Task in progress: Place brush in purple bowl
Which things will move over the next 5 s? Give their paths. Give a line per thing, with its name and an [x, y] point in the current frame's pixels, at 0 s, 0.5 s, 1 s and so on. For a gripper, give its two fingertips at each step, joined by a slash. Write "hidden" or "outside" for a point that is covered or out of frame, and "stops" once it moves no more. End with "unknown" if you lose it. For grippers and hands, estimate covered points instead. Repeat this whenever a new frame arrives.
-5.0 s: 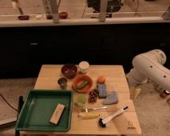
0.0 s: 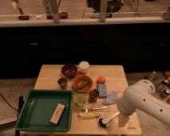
robot's right gripper: [120, 126]/[114, 103] [117, 128]/[110, 105] [114, 132]/[108, 108] [112, 133]/[106, 110] [112, 134]/[105, 111] [116, 126]/[106, 106] [117, 126]/[107, 107] [120, 125]/[110, 106] [122, 124]/[112, 106] [123, 126]/[113, 108] [122, 124]/[114, 110]

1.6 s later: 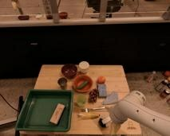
white dish brush with black bristles: [112, 117] [112, 117] [112, 117] [112, 117] [112, 117] [112, 117] [112, 117] [112, 116] [110, 114] [107, 111] [105, 108]
robot's right gripper: [111, 133]/[105, 110] [113, 132]/[106, 110] [116, 126]/[106, 106] [117, 126]/[107, 107] [120, 124]/[111, 106] [122, 125]/[112, 106] [122, 127]/[112, 109] [122, 123]/[114, 110] [119, 119]/[116, 114] [119, 118]/[118, 117] [120, 115]/[119, 114]

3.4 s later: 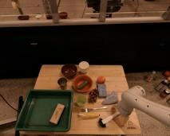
white dish brush with black bristles: [112, 117] [110, 114] [108, 111] [106, 109] [103, 106] [101, 103] [99, 100] [97, 98] [95, 95] [93, 92] [91, 89]
robot's right gripper: [122, 124]/[114, 110] [119, 119]/[116, 114] [119, 118]/[118, 116] [120, 116]/[119, 114] [119, 114]/[118, 112] [117, 109]/[117, 108] [113, 104]/[112, 102] [107, 99]/[106, 97] [102, 96]/[101, 94] [99, 92]/[99, 91] [96, 89]/[95, 88]

